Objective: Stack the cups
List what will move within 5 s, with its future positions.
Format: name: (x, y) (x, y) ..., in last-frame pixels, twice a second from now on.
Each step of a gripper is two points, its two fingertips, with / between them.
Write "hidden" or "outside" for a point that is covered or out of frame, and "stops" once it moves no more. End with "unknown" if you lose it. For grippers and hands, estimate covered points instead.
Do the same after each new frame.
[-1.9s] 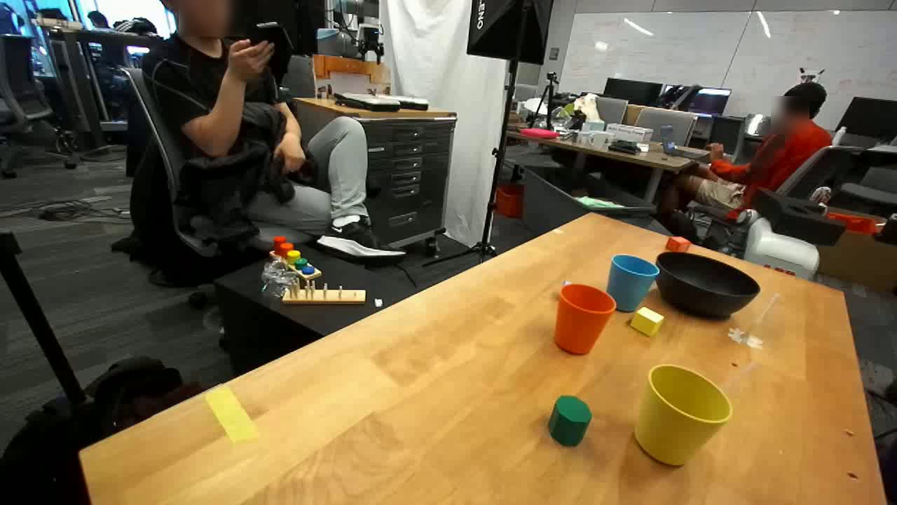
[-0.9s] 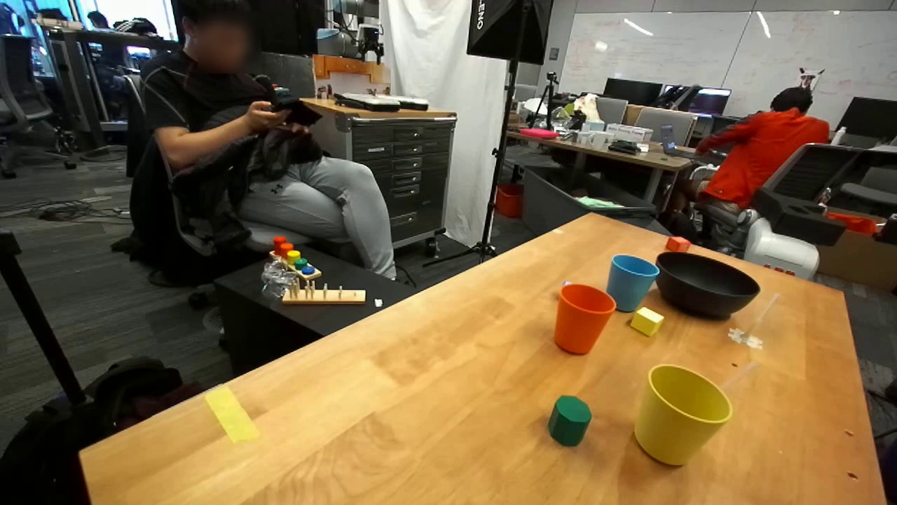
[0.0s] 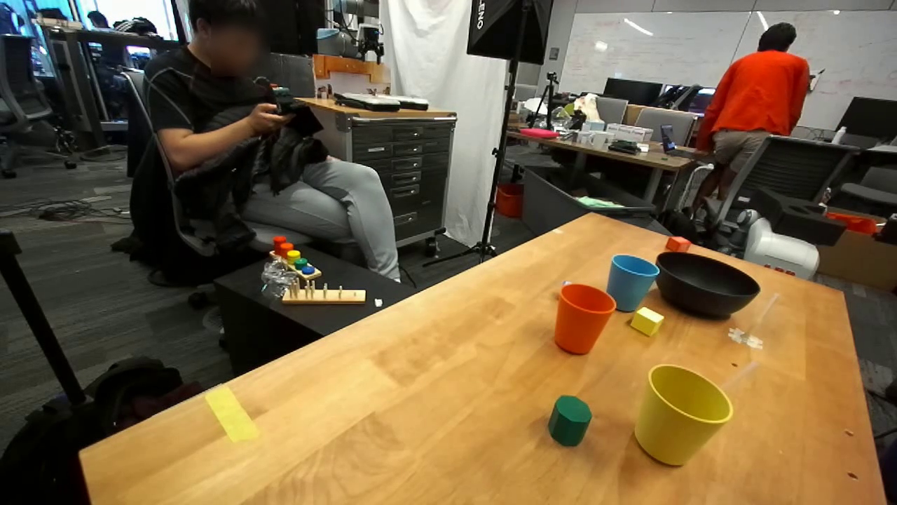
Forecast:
yellow cup: (681, 414) (681, 414) (681, 414) (681, 414) (681, 414) (681, 412) (682, 392) (683, 372) (682, 330) (666, 253) (630, 239)
gripper: outside outside (797, 261)/(813, 299) (747, 344)/(761, 398) (703, 395)/(719, 458) (681, 440)/(692, 486) (673, 462)/(675, 470) (671, 445)/(672, 449) (680, 356)/(680, 359) (655, 258)/(654, 260) (611, 251)/(609, 252)

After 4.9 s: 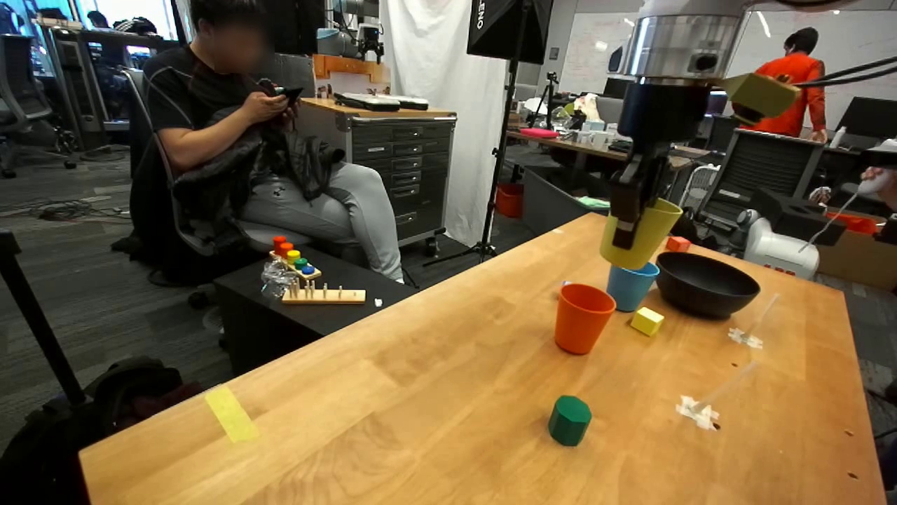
yellow cup: (638, 231) (608, 260) (581, 288) (581, 306) (589, 311) stops
gripper: (623, 245)/(622, 247) (583, 277)/(581, 278) (568, 294)/(566, 296) (567, 294)/(556, 304) (579, 273)/(553, 296) (598, 259)/(572, 284) (630, 237)/(602, 256) (701, 220)/(668, 226) (731, 238)/(693, 229) (729, 255)/(685, 243) (708, 248)/(662, 236)

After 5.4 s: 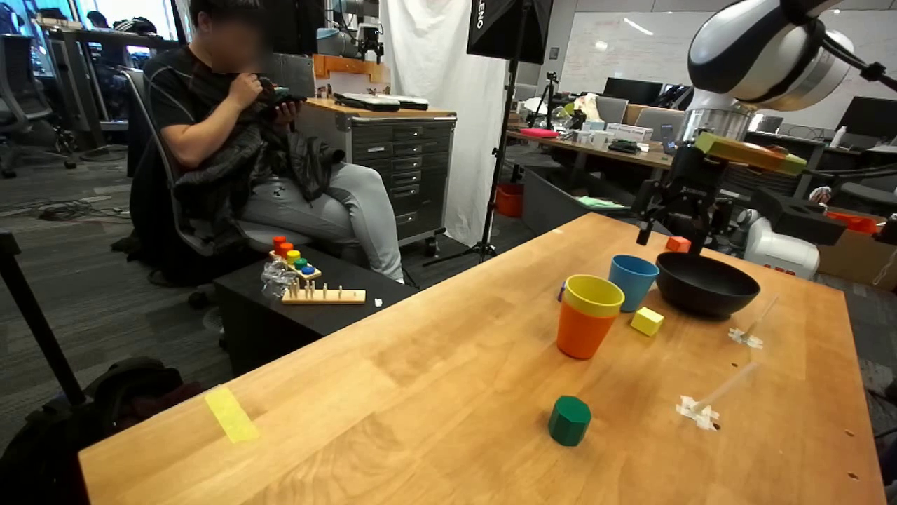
blue cup: (631, 283) (631, 283) (631, 283) (632, 284) (631, 285) (627, 286) (623, 294) (636, 311) (678, 306) (692, 294) (659, 280)
gripper: (692, 258)/(645, 248) (689, 264)/(640, 257) (697, 265)/(647, 260) (695, 278)/(645, 274) (676, 284)/(651, 281) (652, 276)/(649, 276) (645, 279)/(642, 278) (653, 297)/(650, 297) (705, 281)/(702, 281) (728, 257)/(726, 257) (688, 218)/(686, 218)

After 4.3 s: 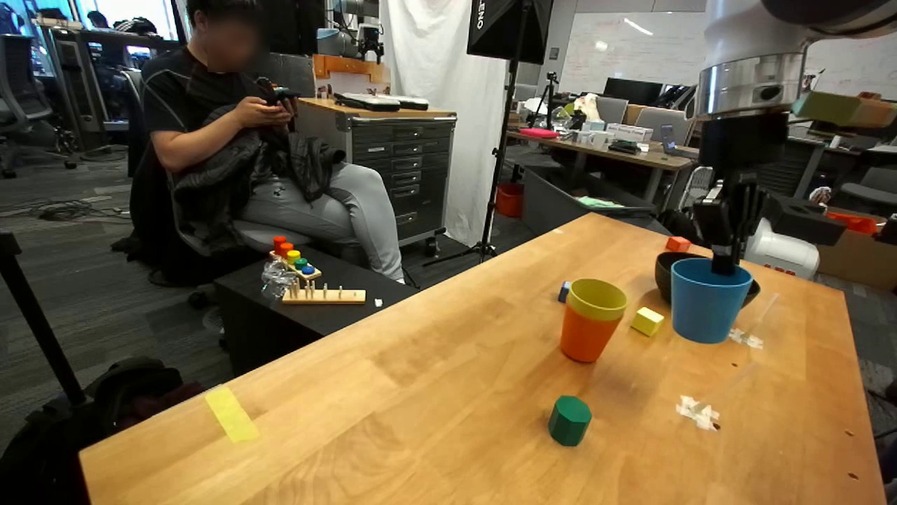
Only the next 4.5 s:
blue cup: (708, 300) (675, 287) (642, 273) (615, 264) (613, 271) (611, 278) (608, 286) (599, 297) stops
gripper: (726, 273)/(724, 274) (708, 229)/(706, 229) (674, 227)/(672, 227) (634, 247)/(632, 247) (621, 258)/(619, 258) (629, 267)/(626, 267) (638, 269)/(633, 269) (654, 273)/(627, 274) (683, 303)/(661, 318) (748, 354)/(766, 401)

